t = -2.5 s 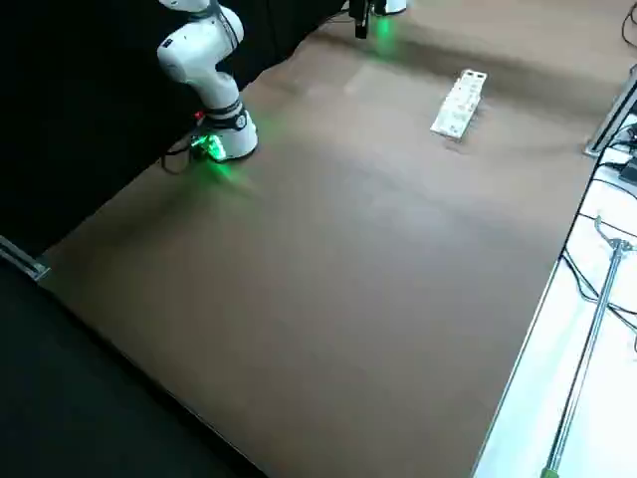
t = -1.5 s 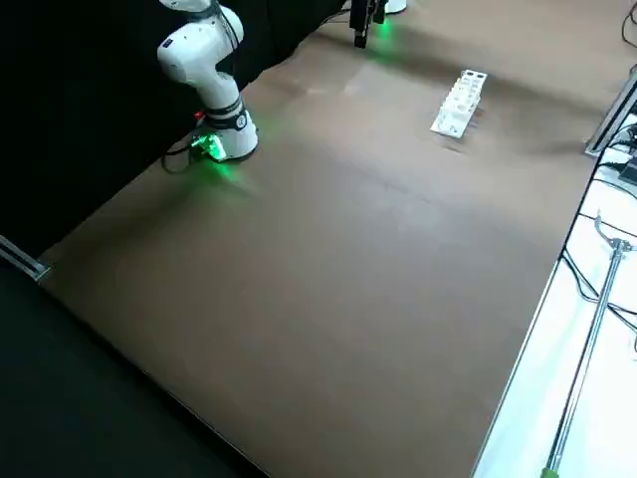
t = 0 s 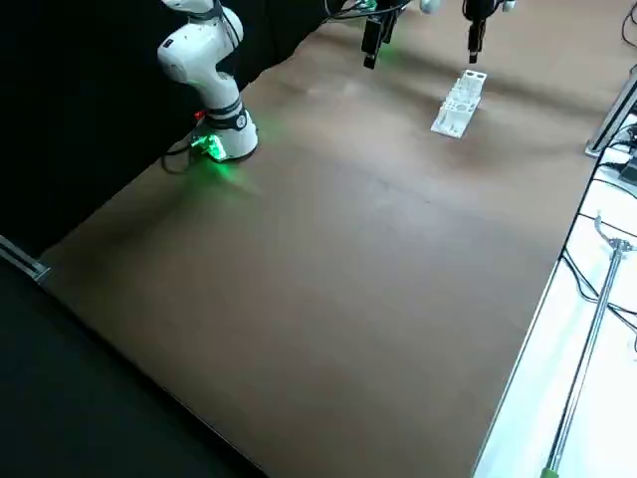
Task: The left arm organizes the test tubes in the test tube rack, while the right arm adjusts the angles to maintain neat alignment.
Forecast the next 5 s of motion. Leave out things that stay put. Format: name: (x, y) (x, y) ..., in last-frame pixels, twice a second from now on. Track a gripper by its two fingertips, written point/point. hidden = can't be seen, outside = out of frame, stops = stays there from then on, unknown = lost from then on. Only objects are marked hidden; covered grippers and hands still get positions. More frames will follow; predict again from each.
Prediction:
left gripper: (368, 67)/(385, 42) (376, 75)/(391, 49) (380, 77)/(395, 52) (385, 77)/(400, 52) (392, 76)/(407, 50) (396, 74)/(412, 47) (392, 71)/(409, 45) (388, 69)/(406, 43) (385, 66)/(404, 42) stops
right gripper: (473, 63)/(478, 51) (463, 77)/(467, 65) (457, 79)/(462, 67) (454, 79)/(459, 69) (456, 78)/(461, 68) (458, 78)/(462, 68) (459, 77)/(463, 68) (460, 77)/(463, 68) stops

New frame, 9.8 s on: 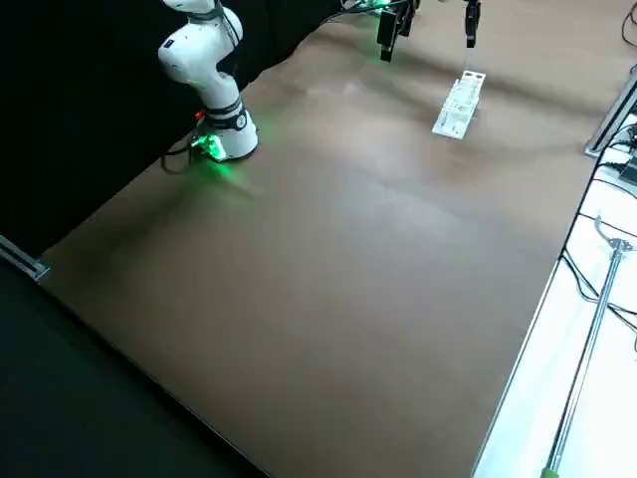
clear test tube: (468, 58) (473, 54) (478, 50) (479, 51) (477, 56) (476, 60) (474, 63) (473, 66) (472, 70) (472, 74) (470, 83)
right gripper: (470, 47)/(472, 44) (475, 43)/(477, 40) (481, 39)/(483, 36) (482, 41)/(484, 38) (480, 45)/(482, 42) (478, 50)/(480, 46) (476, 52)/(478, 49) (475, 56)/(477, 53) (474, 60)/(476, 57) (474, 62)/(476, 59) (480, 55)/(484, 45)

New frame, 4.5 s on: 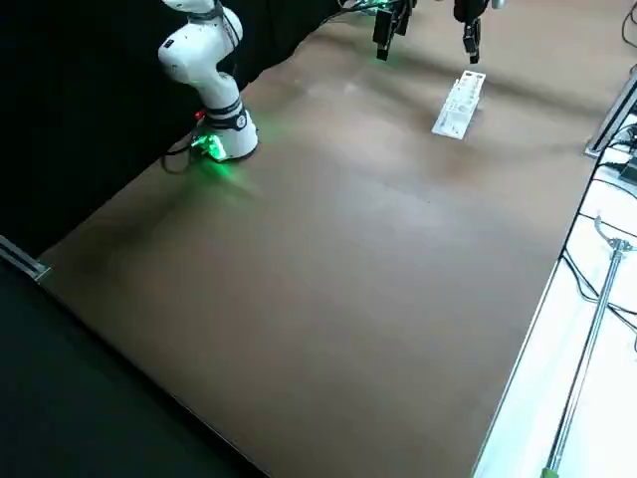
clear test tube: (472, 74) (470, 82) (469, 88) stops
right gripper: (474, 63)/(476, 60) (479, 56)/(484, 46) (483, 52)/(489, 38) outside outside outside outside outside outside outside outside

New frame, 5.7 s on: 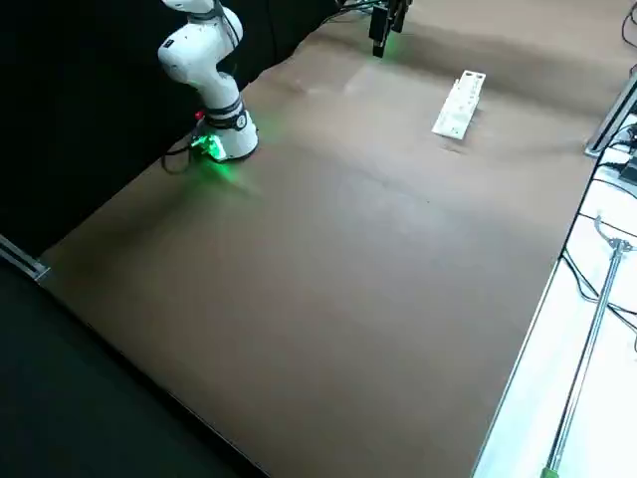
left gripper: (377, 56)/(396, 31) (378, 54)/(397, 30) (378, 54)/(397, 30) (379, 54)/(397, 30) (379, 54)/(397, 30) (404, 39)/(414, 20) (432, 36)/(436, 23) (455, 46)/(457, 38) (460, 62)/(462, 54) (466, 78)/(467, 71) (470, 82)/(471, 75)

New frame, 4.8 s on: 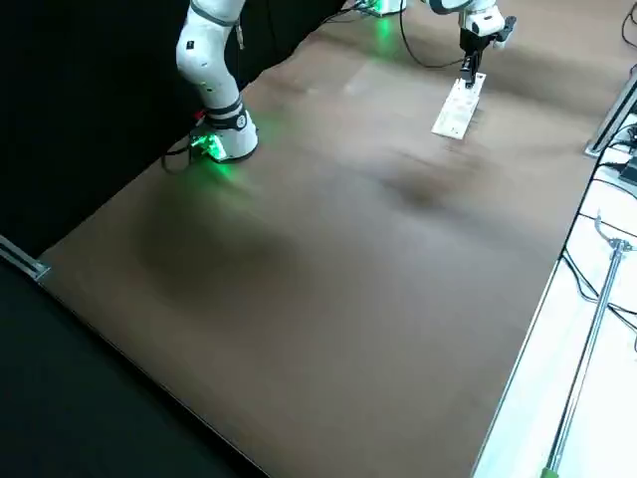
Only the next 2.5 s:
left gripper: (469, 88)/(470, 81) (473, 74)/(474, 67) (474, 64)/(476, 56) (457, 70)/(461, 58) (439, 73)/(446, 56) (409, 55)/(423, 30)

